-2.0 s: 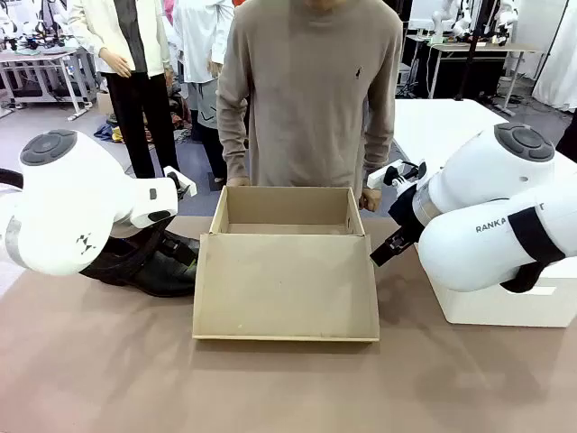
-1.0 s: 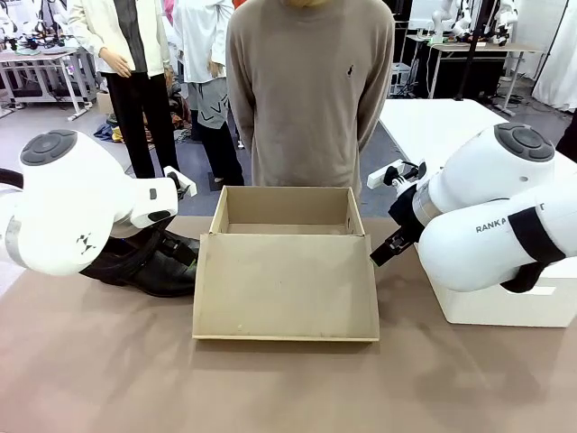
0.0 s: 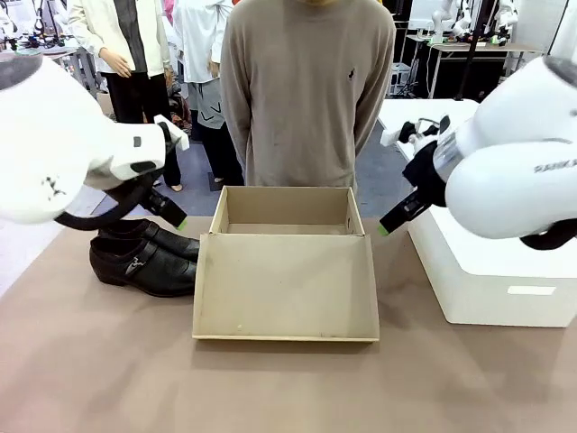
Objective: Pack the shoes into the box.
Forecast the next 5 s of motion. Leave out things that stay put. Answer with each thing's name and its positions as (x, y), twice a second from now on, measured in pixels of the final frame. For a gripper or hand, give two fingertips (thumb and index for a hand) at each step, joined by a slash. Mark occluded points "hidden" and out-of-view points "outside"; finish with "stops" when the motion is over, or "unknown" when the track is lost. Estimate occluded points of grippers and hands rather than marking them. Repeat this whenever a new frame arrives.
white tissue paper: (469, 215) (469, 215) (469, 215) (469, 215) (463, 205) (456, 192) (403, 169) (342, 170) (296, 189) (287, 196) (290, 197)
hand on the left: outside outside outside outside outside (297, 168)/(294, 180) (313, 123)/(307, 143) (292, 123)/(288, 145) (239, 173)/(243, 190) (228, 187)/(235, 204) (219, 184)/(222, 208)
hand on the right: outside outside outside (376, 197)/(383, 201) (396, 178)/(404, 178) (420, 155)/(430, 149) (387, 119)/(389, 123) (354, 133)/(355, 146) (347, 186)/(355, 203) (355, 209)/(363, 229) (346, 198)/(355, 215)
robot's left gripper: (181, 225)/(151, 204) (177, 202)/(148, 178) (169, 186)/(153, 156) (160, 188)/(156, 155) (160, 189)/(157, 156) (160, 189)/(156, 156) (154, 189)/(153, 154) (121, 179)/(133, 146) (106, 185)/(117, 157) (108, 192)/(120, 167) (109, 190)/(120, 164)
robot's right gripper: (415, 210)/(383, 230) (423, 187)/(393, 210) (423, 165)/(403, 191) (435, 156)/(427, 182) stops

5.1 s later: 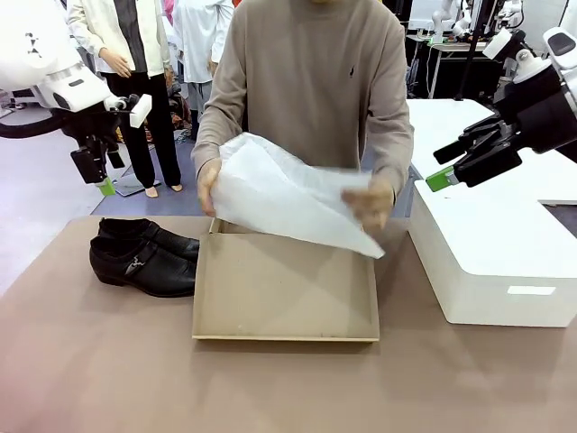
white tissue paper: (290, 197) (296, 165) (285, 191) (286, 189) (293, 199) (294, 224) (288, 261) stops
hand on the left: (216, 183)/(219, 208) (226, 137)/(219, 155) (233, 143)/(217, 165) (243, 118)/(232, 134) (252, 161)/(230, 167) (234, 223)/(217, 250) (237, 294)/(213, 314) (290, 286)/(276, 315) (317, 260)/(308, 302) (290, 250)/(289, 278) (264, 201)/(256, 209)
hand on the right: (343, 194)/(352, 210) (365, 133)/(354, 136) (276, 201)/(279, 219) (299, 236)/(323, 280) (338, 244)/(350, 261) (347, 238)/(361, 255) (328, 258)/(335, 276) (261, 207)/(265, 228) (274, 180)/(278, 221) (300, 188)/(307, 221) (312, 204)/(318, 212)
robot's left gripper: (109, 191)/(121, 166) (111, 195)/(122, 172) (113, 207)/(125, 186) (117, 212)/(129, 192) (117, 212)/(129, 193) (122, 216)/(131, 197) (124, 220)/(133, 202) (126, 226)/(136, 210) (126, 229)/(137, 213) (128, 233)/(139, 216) (129, 235)/(140, 219)

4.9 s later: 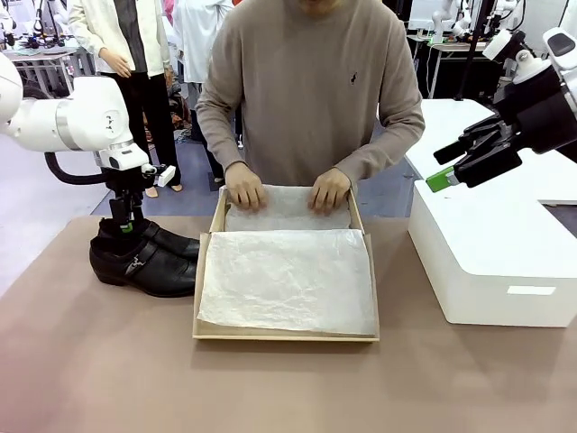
black leather shoe: (149, 242) (149, 242) (149, 242) (147, 241) (130, 224) (117, 194) (134, 171) (162, 169) (188, 170) (213, 173) (238, 176)
hand on the left: (265, 201)/(256, 209) (259, 198)/(257, 208) (274, 181)/(268, 195) (261, 123)/(256, 135) (286, 140)/(281, 153) (253, 190)/(249, 200) outside outside outside outside outside
hand on the right: (311, 203)/(316, 212) (316, 206)/(325, 213) (318, 192)/(324, 204) (375, 181)/(383, 185) (376, 183)/(380, 190) (364, 207)/(367, 213) outside outside outside outside outside
robot's left gripper: (129, 235)/(140, 219) (133, 237)/(140, 225) (136, 234)/(139, 231) (134, 232)/(135, 231) (116, 216)/(116, 215) (97, 180)/(97, 179) (122, 160)/(123, 160) (154, 156)/(154, 155) (154, 158)/(155, 157) (169, 155)/(169, 155) (213, 162)/(214, 161)

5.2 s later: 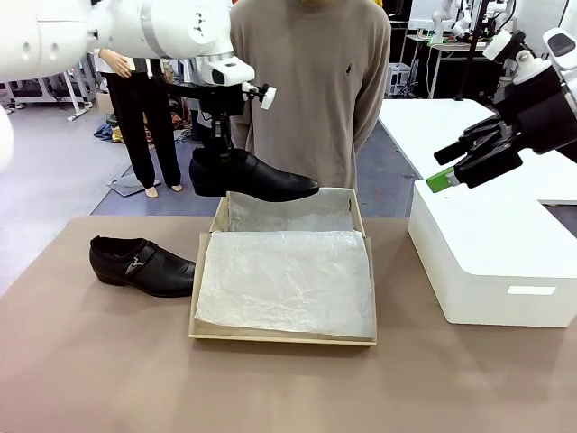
black leather shoe: (248, 177) (269, 184) (269, 188) (269, 189) (272, 192) (279, 200) (283, 209) (280, 215) (278, 221) (276, 226) (275, 231)
robot's left gripper: (227, 165)/(227, 164) (248, 173)/(248, 172) (248, 177)/(249, 176) (249, 178)/(249, 177) (250, 181)/(251, 180) (260, 191)/(261, 190) (263, 198)/(263, 197) (260, 204)/(260, 204) (258, 211)/(258, 211) (258, 215)/(257, 209) (254, 200)/(253, 187)

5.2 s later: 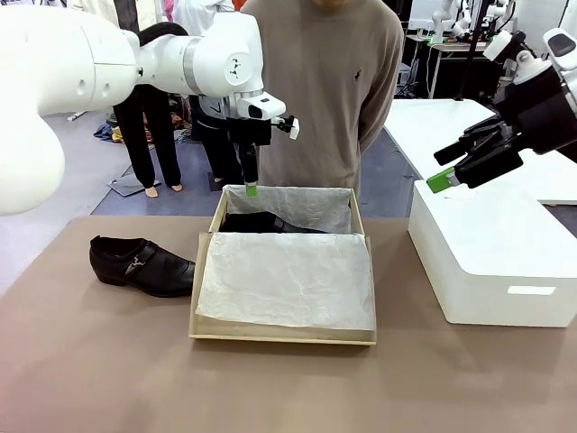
black leather shoe: (275, 234) (275, 234) (275, 234) (275, 234) (275, 234) (275, 234) (279, 219) (283, 213) (288, 213) (288, 222) (289, 221)
hand on the left: outside outside outside outside (247, 189)/(239, 200) (254, 198)/(252, 211) (257, 195)/(259, 209) (261, 192)/(261, 206) (262, 189)/(260, 204) (258, 209)/(261, 226) (244, 181)/(240, 183)
hand on the right: outside outside outside outside (361, 207)/(364, 215) (314, 148)/(319, 163) (314, 170)/(322, 181) (315, 190)/(317, 200) (315, 207)/(308, 217) (304, 222)/(311, 229) (305, 200)/(312, 220)
robot's left gripper: (250, 194)/(248, 179) (254, 194)/(252, 178) (254, 193)/(252, 178) (227, 170)/(228, 152) (181, 159)/(190, 142) (158, 169)/(170, 152) (160, 169)/(171, 152) (160, 169)/(171, 152) (145, 167)/(155, 149) (124, 195)/(135, 174) (120, 208)/(131, 187)

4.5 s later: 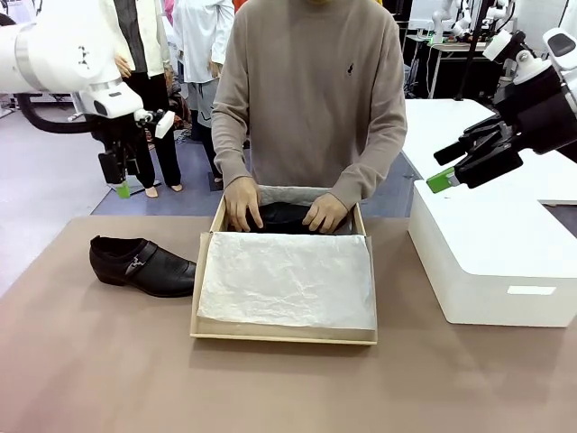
white tissue paper: (288, 259) (288, 259) (288, 259) (287, 247) (288, 239) (288, 260) stops
hand on the left: (258, 209)/(261, 226) (244, 181)/(240, 183) (238, 178)/(227, 184) (239, 157)/(231, 172) (227, 170)/(231, 177) (259, 197)/(246, 211) (289, 218)/(279, 235) (273, 230)/(261, 245) (284, 128)/(279, 146) (273, 151)/(267, 166) (261, 174)/(256, 186)
hand on the right: (304, 222)/(311, 229) (305, 200)/(312, 220) (326, 177)/(325, 183) (337, 181)/(325, 182) (339, 180)/(342, 183) (333, 197)/(338, 202) (305, 209)/(309, 231) (300, 218)/(315, 240) (334, 143)/(339, 169) (343, 165)/(347, 184) (352, 188)/(356, 199)
robot's left gripper: (124, 195)/(135, 174) (120, 208)/(131, 187) (121, 207)/(132, 186) (117, 218)/(128, 197) (113, 236)/(125, 215) (115, 242)/(128, 220) (117, 245)/(129, 223) (119, 253)/(131, 232) (120, 260)/(134, 239) (123, 260)/(134, 243) (127, 256)/(131, 250)

